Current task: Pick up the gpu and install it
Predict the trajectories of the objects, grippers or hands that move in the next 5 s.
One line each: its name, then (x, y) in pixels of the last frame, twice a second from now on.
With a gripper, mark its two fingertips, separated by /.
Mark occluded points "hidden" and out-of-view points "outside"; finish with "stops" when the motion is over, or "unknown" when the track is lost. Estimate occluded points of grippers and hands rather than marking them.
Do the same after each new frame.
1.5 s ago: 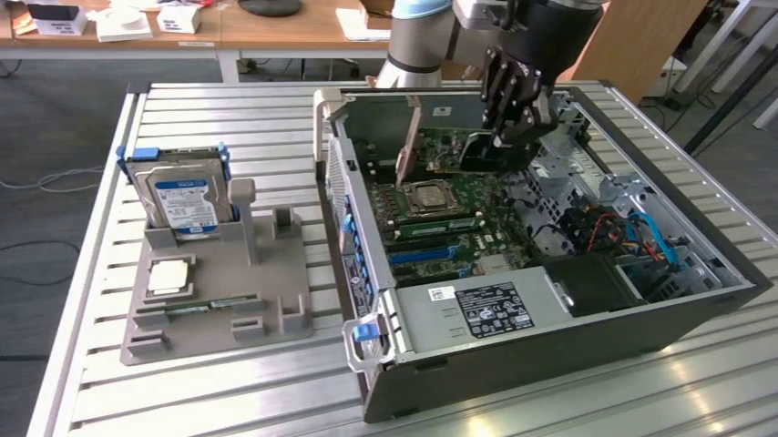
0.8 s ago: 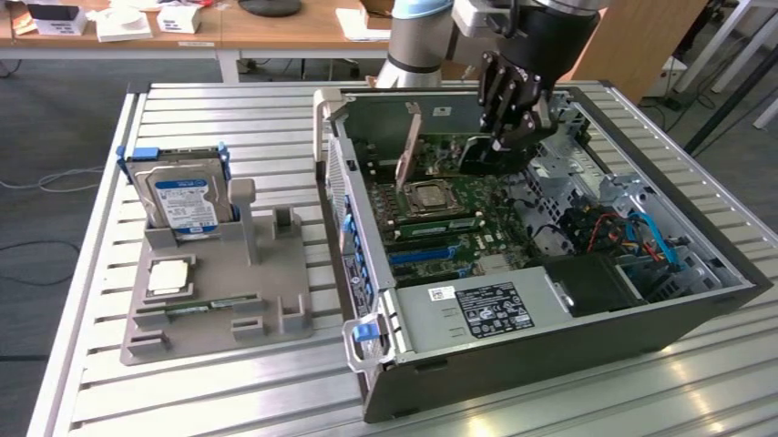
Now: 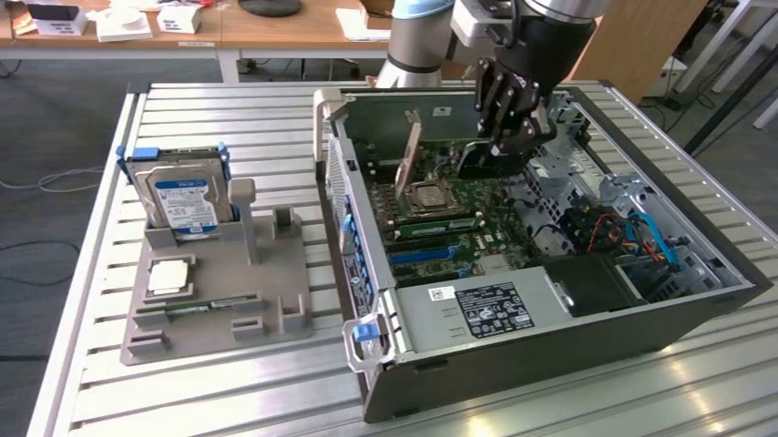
graphics card: (464, 159) (462, 164) (460, 168) (458, 173) (455, 175) (453, 176) (451, 177) (449, 180) (447, 183) (446, 186) (445, 191)
gripper: (480, 152)/(486, 163) (478, 156)/(484, 166) (475, 160)/(481, 171) (474, 165)/(479, 176) (473, 167)/(478, 178) (470, 168)/(475, 179) (466, 169)/(471, 180) (463, 173)/(468, 184) (461, 177)/(466, 188) (461, 178)/(466, 189) (460, 184)/(465, 195)

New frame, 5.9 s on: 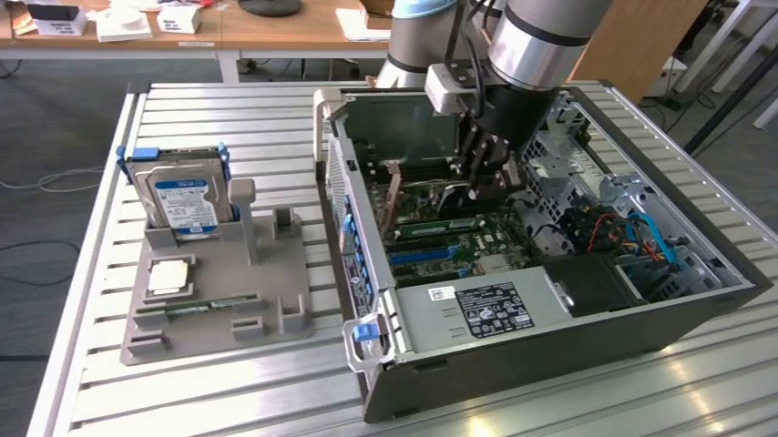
graphics card: (444, 200) (443, 203) (442, 206) (441, 209) (440, 210) (439, 211) (438, 212) (437, 214) (436, 216) stops
gripper: (460, 193)/(465, 204) (459, 195)/(464, 205) (458, 198)/(463, 209) (457, 202)/(462, 213) (457, 202)/(462, 213) (454, 202)/(459, 213) (454, 203)/(459, 213) (452, 206)/(457, 217) (452, 209)/(457, 220) stops

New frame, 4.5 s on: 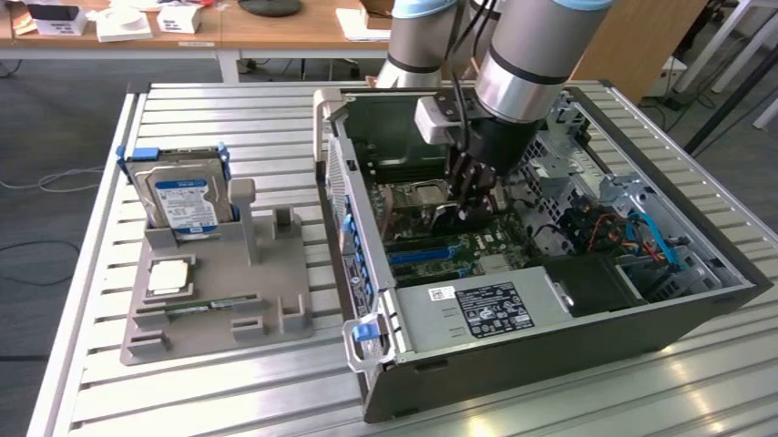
graphics card: (435, 218) (434, 221) (433, 222) (433, 222) (431, 224) (429, 225) (428, 227) stops
gripper: (451, 212)/(456, 223) (451, 215)/(455, 225) (450, 215)/(455, 226) (449, 215)/(454, 226) (448, 218)/(453, 229) (447, 221)/(452, 232) (446, 222)/(451, 233) (443, 223)/(448, 234) stops

